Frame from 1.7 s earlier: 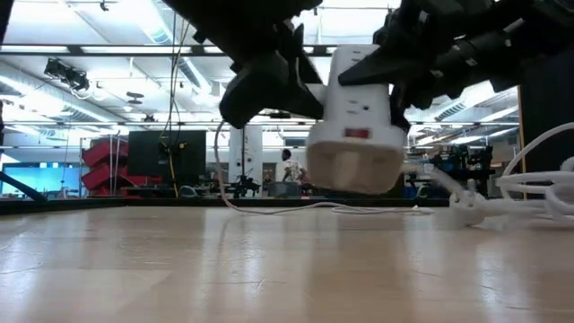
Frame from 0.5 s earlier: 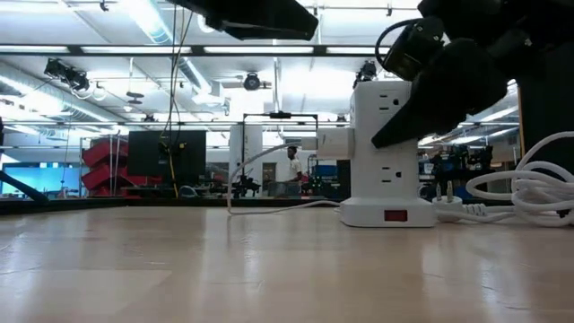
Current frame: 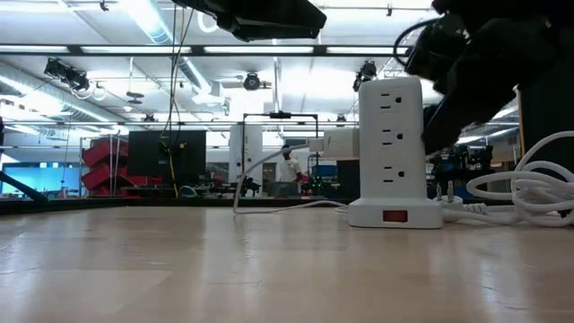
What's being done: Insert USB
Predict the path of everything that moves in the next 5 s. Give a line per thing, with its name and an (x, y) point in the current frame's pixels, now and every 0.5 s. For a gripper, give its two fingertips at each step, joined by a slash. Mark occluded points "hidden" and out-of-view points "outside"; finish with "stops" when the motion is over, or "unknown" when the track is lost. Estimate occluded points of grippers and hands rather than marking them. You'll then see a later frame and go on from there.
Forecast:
white USB charger block: (342, 144) (342, 144) (342, 144) (342, 144) (342, 144) (342, 144) (343, 144) (341, 144) (339, 144) (341, 143) (303, 140)
white USB cable: (282, 183) (282, 183) (282, 183) (282, 183) (282, 183) (282, 183) (282, 183) (281, 183) (280, 183) (281, 183) (268, 182)
robot's left gripper: (317, 31)/(324, 22) outside (220, 44)/(222, 34) (209, 66)/(210, 56) (209, 66)/(210, 56) (238, 46)/(239, 36) (298, 82)/(304, 75) (325, 125)/(331, 120) (339, 138)/(343, 135) (341, 142)/(342, 139) (299, 142)/(299, 141)
robot's right gripper: (424, 145)/(405, 162) (442, 24)/(422, 52) (452, 28)/(438, 46) (465, 40)/(453, 54) (475, 32)/(464, 47) (450, 44)/(438, 59) (414, 89)/(393, 116) (397, 124)/(377, 150) (381, 151)/(368, 164) (381, 150)/(369, 162) (383, 155)/(371, 165)

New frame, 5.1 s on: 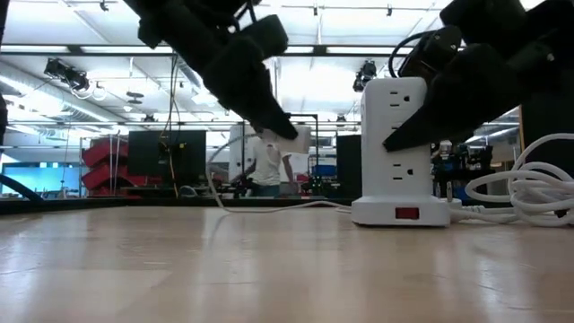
white USB charger block: (293, 139) (292, 92) (312, 78) (332, 65) (345, 57) (346, 58) (347, 60) (348, 58) (349, 59) (360, 65) (366, 72)
white USB cable: (265, 182) (262, 164) (270, 158) (279, 152) (285, 146) (287, 144) (287, 146) (287, 146) (287, 149) (300, 153) (312, 158)
robot's left gripper: (295, 135)/(296, 134) (293, 89)/(294, 88) (329, 24)/(333, 30) (344, 42)/(347, 54) (340, 41)/(343, 54) (314, 37)/(318, 54) (318, 24)/(323, 37) (315, 58)/(319, 67) (327, 60)/(328, 61) (268, 94)/(268, 94) (302, 62)/(303, 63)
robot's right gripper: (385, 151)/(371, 164) (407, 56)/(382, 99) (362, 18)/(353, 68) (329, 39)/(328, 80) (331, 47)/(330, 62) (333, 47)/(332, 62) (333, 50)/(332, 64) (333, 48)/(332, 63) (334, 50)/(333, 64) (357, 48)/(356, 61) (351, 65)/(351, 77)

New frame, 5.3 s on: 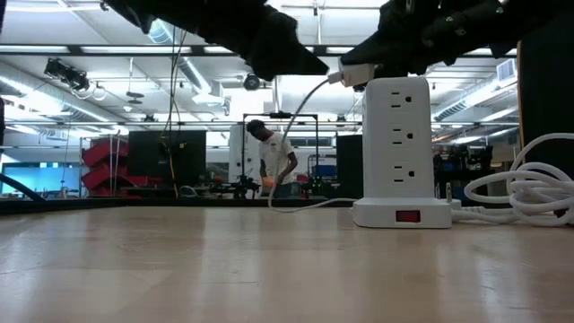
white USB charger block: (358, 74) (363, 76) (369, 79) (373, 82) hidden hidden hidden hidden hidden hidden hidden
white USB cable: (307, 160) (296, 168) (286, 176) (278, 184) (276, 194) (274, 203) (273, 209) stops
robot's left gripper: (320, 65)/(327, 70) (333, 73)/(340, 79) (334, 80)/(334, 80) (286, 136)/(286, 136) (265, 184)/(265, 184) (247, 206)/(246, 207) (272, 136)/(271, 129) (191, 36)/(191, 33) (160, 32)/(160, 32) (151, 61)/(151, 61) (153, 91)/(153, 91)
robot's right gripper: (343, 65)/(343, 77) (336, 63)/(336, 77) (336, 68)/(336, 81) (367, 103)/(370, 110) (397, 194)/(401, 195) (392, 193)/(398, 200) (387, 109)/(385, 136) (439, 38)/(437, 46) (475, 19)/(474, 19) (453, 54)/(453, 54) (441, 95)/(441, 95)

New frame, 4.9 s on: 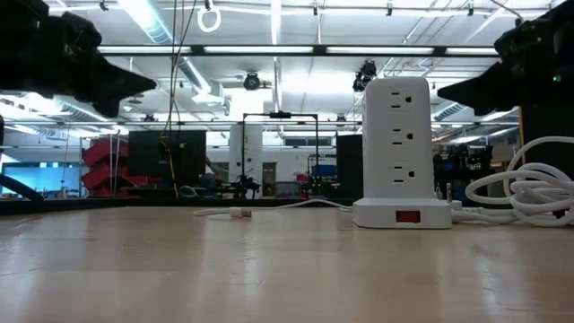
robot's left gripper: (152, 83)/(152, 83) (153, 86)/(153, 86) (154, 85)/(154, 85) (154, 83)/(154, 83) (155, 83)/(155, 83) (155, 83)/(155, 83) (155, 83)/(155, 83) (155, 90)/(155, 90) (149, 91)/(149, 91) (150, 79)/(150, 79) (151, 69)/(151, 69)
robot's right gripper: (441, 96)/(441, 96) (440, 100)/(440, 100) (440, 100)/(439, 100) (441, 96)/(441, 97) (447, 90)/(445, 90) (447, 89)/(446, 90) (447, 89)/(445, 90) (447, 89)/(445, 90) (446, 104)/(443, 107) stops

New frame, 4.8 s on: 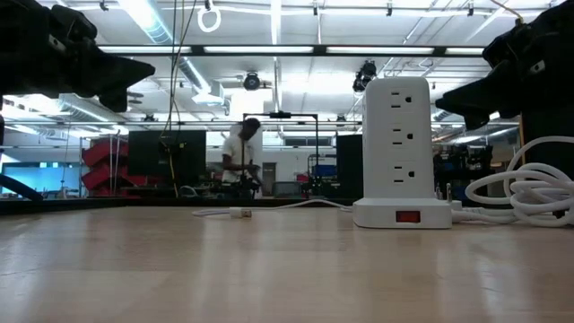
robot's right gripper: (445, 102)/(439, 107) (445, 98)/(441, 101) (462, 84)/(456, 86) stops

